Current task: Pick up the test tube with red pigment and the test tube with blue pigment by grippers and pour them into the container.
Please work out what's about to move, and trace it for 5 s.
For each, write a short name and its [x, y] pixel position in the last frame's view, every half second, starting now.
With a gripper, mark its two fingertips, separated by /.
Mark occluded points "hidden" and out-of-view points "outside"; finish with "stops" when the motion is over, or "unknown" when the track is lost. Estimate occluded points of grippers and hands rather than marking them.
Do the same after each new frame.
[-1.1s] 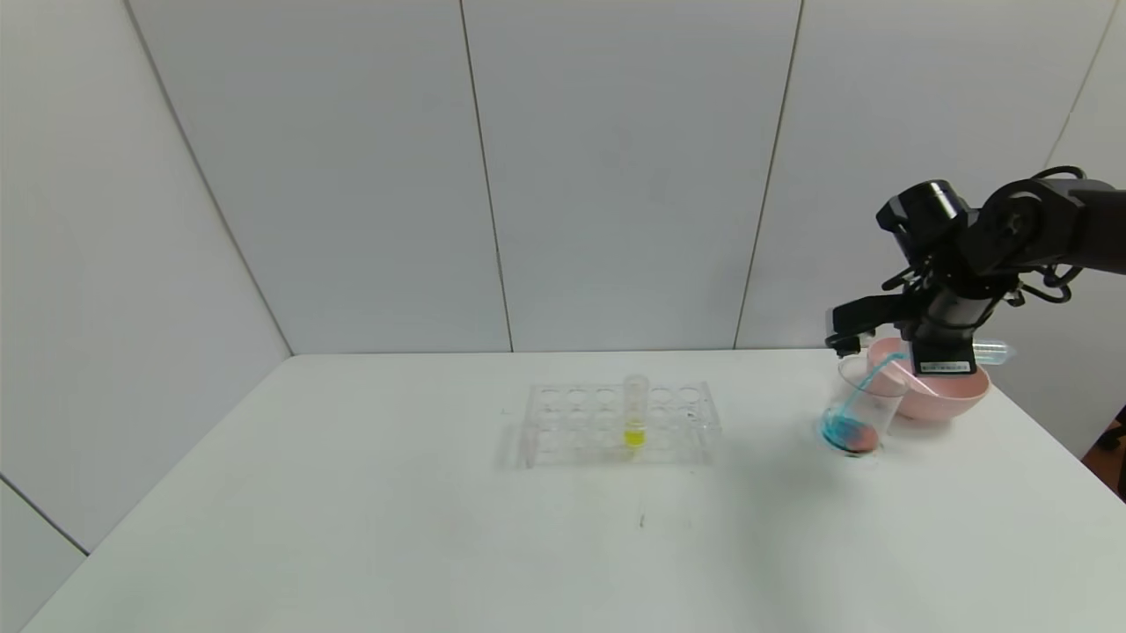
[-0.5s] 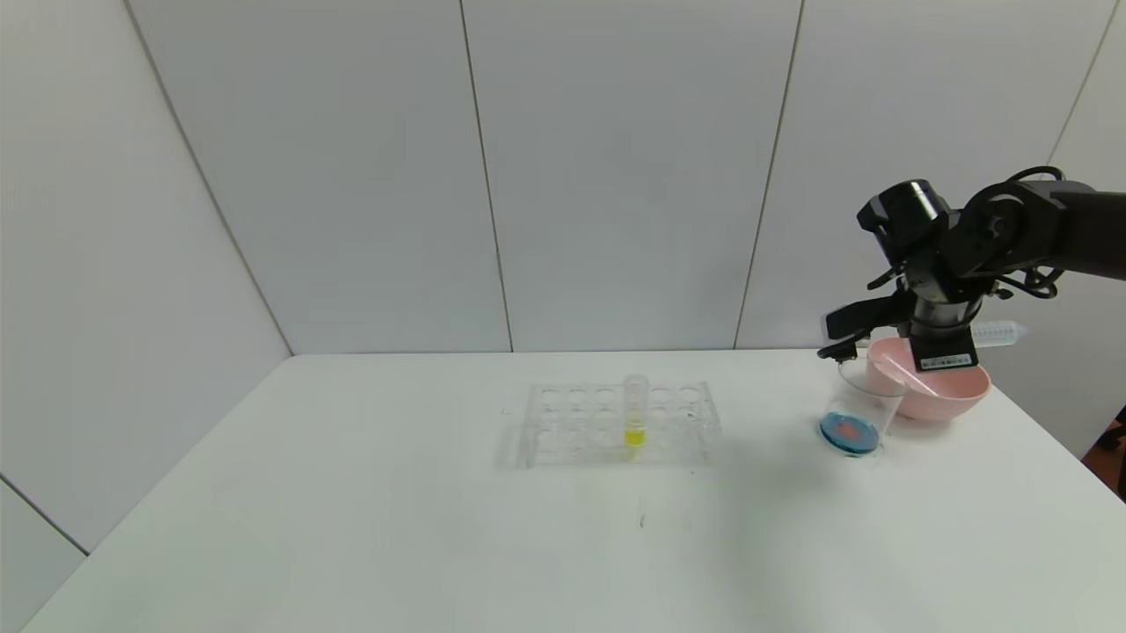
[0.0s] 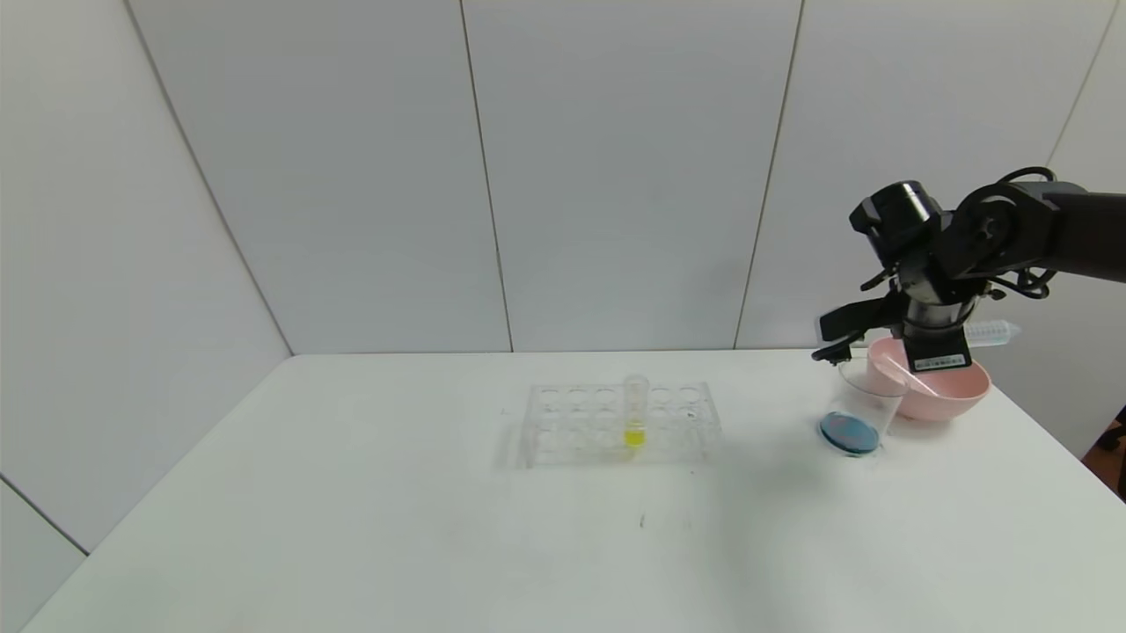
clear test tube for blue pigment: [917, 331] [887, 314] [873, 304] [861, 295] [866, 297] [909, 301] [937, 311] [943, 337] [940, 368] stops
robot's right gripper: [926, 351]/[921, 332] [905, 345]/[904, 326] [852, 324]/[862, 311] [830, 262]/[844, 256] [852, 273]/[868, 269] [897, 273]/[912, 270] [932, 280]/[947, 278] [932, 301]/[962, 299] [897, 300]/[945, 294] [814, 286]/[870, 282] [841, 265]/[909, 257]

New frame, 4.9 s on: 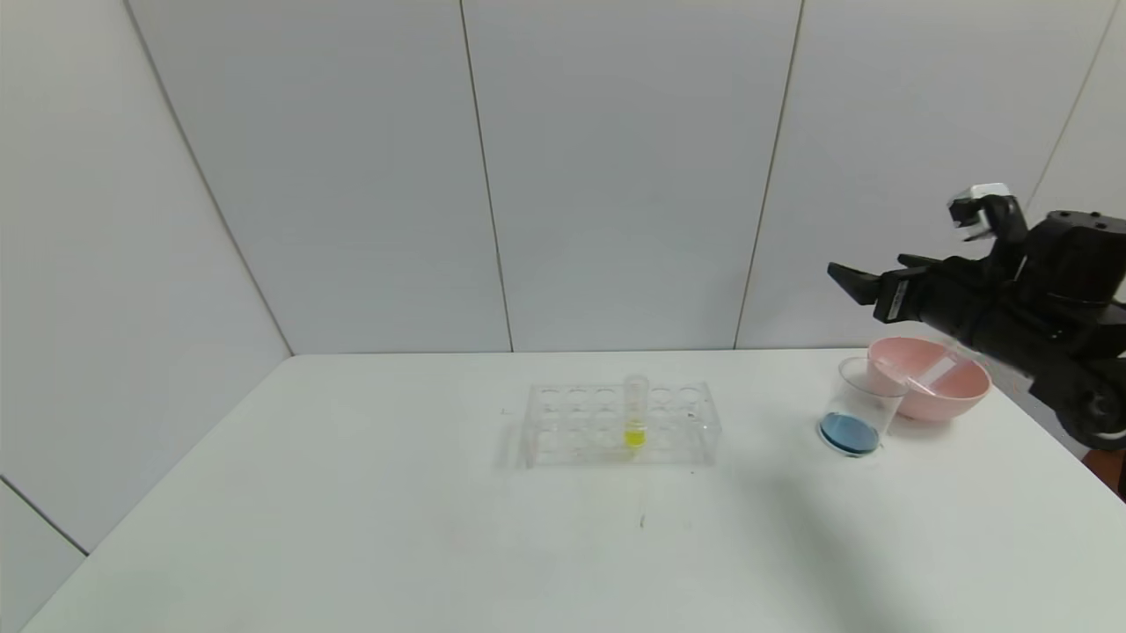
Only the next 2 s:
robot's right gripper: [831, 270]/[896, 263] [964, 216]/[1055, 204] outside stops

